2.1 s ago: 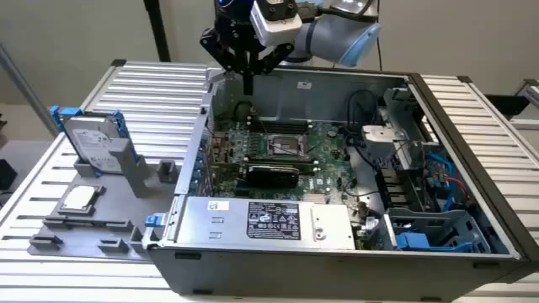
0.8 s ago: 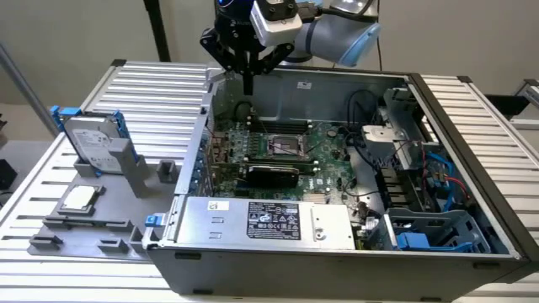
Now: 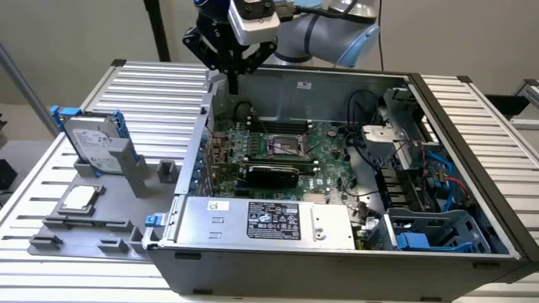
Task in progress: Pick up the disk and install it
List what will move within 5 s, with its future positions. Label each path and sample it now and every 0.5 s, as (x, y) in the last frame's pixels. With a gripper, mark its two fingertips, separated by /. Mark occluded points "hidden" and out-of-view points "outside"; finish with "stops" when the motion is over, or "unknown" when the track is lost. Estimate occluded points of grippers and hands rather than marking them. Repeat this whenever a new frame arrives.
gripper: (237, 91)/(237, 91) (223, 90)/(223, 90) (208, 90)/(208, 90) (194, 90)/(194, 90) (179, 91)/(179, 91) (164, 92)/(164, 92) (149, 92)/(149, 92) (135, 93)/(135, 93) (120, 93)/(120, 93) (106, 94)/(106, 94) (93, 95)/(93, 95)

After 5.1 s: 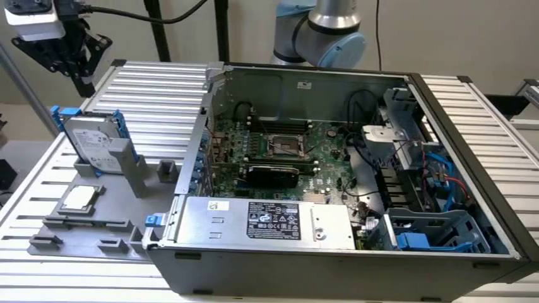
gripper: (90, 95)/(90, 95) (76, 96)/(76, 96) (69, 96)/(69, 96) stops

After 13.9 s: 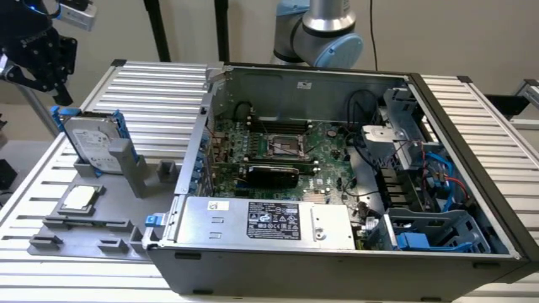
gripper: (66, 104)/(66, 104) (66, 104)/(66, 104) (68, 104)/(68, 104) (68, 104)/(68, 104) (74, 92)/(55, 112) (77, 86)/(48, 117) (78, 87)/(49, 118) (80, 90)/(52, 121) (82, 93)/(55, 124) (84, 97)/(58, 128) (86, 101)/(60, 133)

